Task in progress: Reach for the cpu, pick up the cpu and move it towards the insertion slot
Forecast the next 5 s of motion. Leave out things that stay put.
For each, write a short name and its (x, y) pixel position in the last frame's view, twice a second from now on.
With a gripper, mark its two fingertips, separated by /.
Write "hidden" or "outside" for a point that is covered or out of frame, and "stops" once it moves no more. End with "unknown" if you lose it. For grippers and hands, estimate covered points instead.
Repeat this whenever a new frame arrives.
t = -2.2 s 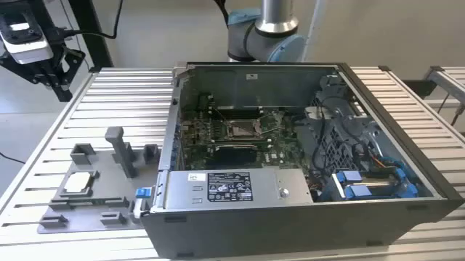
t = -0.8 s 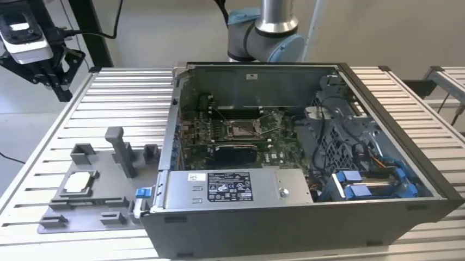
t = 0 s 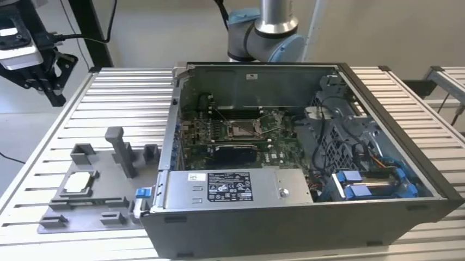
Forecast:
gripper: (65, 102)/(65, 102) (63, 108)/(63, 108) (62, 112)/(62, 112) (62, 112)/(62, 112) (83, 106)/(33, 108) (83, 106)/(33, 108) (83, 106)/(33, 108) (83, 106)/(33, 108) (84, 107)/(34, 109) (85, 110)/(35, 111) (86, 112)/(37, 114)

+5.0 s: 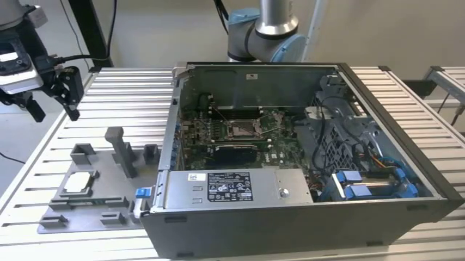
gripper: (86, 112)/(37, 114) (87, 115)/(38, 117) (88, 118)/(39, 120) (88, 121)/(41, 123) (89, 124)/(42, 126) (90, 127)/(43, 129) (91, 129)/(44, 132) (91, 132)/(45, 134) (91, 135)/(46, 137) (91, 140)/(45, 142) (91, 144)/(45, 146)

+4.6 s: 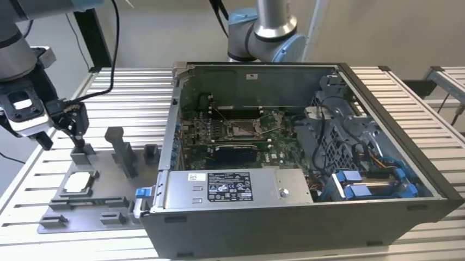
gripper: (91, 141)/(45, 143) (91, 144)/(45, 147) (92, 148)/(46, 150) (93, 151)/(48, 154) (94, 156)/(49, 158) (95, 160)/(51, 163) (97, 163)/(54, 166) (98, 166)/(54, 169) (99, 168)/(56, 171) (100, 170)/(57, 173) (100, 172)/(58, 175)

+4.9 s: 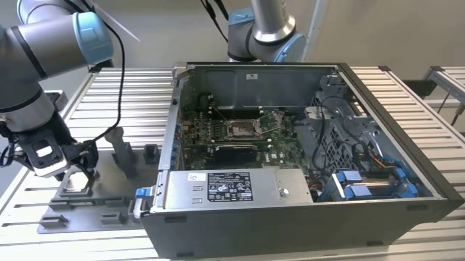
gripper: (100, 171)/(58, 175) (101, 173)/(59, 176) (101, 174)/(60, 177) (101, 175)/(60, 178) (101, 176)/(60, 179) (101, 176)/(60, 180) (101, 177)/(60, 180) (101, 177)/(60, 180) (83, 182)/(83, 182) stops

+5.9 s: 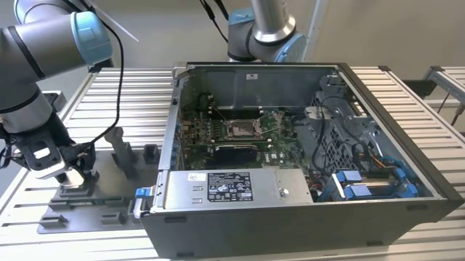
silver square CPU: (73, 178) (72, 176) (71, 175) (70, 173) (68, 172) (67, 170) (65, 167) (63, 165) (61, 162) (60, 160) (58, 159)
gripper: (81, 178)/(81, 178) (80, 177)/(80, 177) (79, 175)/(79, 175) (77, 174)/(77, 174) (76, 172)/(76, 172) (75, 170)/(75, 170) (73, 168)/(73, 168) (72, 165)/(72, 165) (70, 163)/(70, 163) (69, 161)/(69, 161) (67, 159)/(67, 159)

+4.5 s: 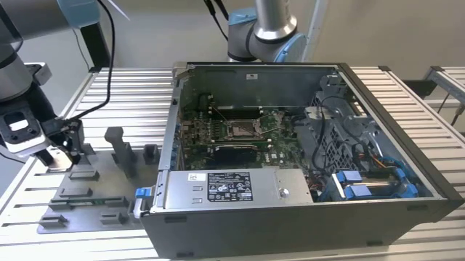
silver square CPU: (60, 160) (58, 159) (57, 157) (56, 155) (55, 154) (53, 152) (52, 150) (50, 149) (49, 147) (48, 145) (46, 143)
gripper: (69, 161)/(69, 161) (67, 159)/(67, 159) (66, 157)/(66, 157) (64, 155)/(64, 155) (64, 154)/(64, 154) (63, 153)/(63, 153) (61, 151)/(61, 151) (60, 148)/(60, 148) (58, 146)/(58, 146) (57, 145)/(57, 145) (56, 143)/(56, 143)

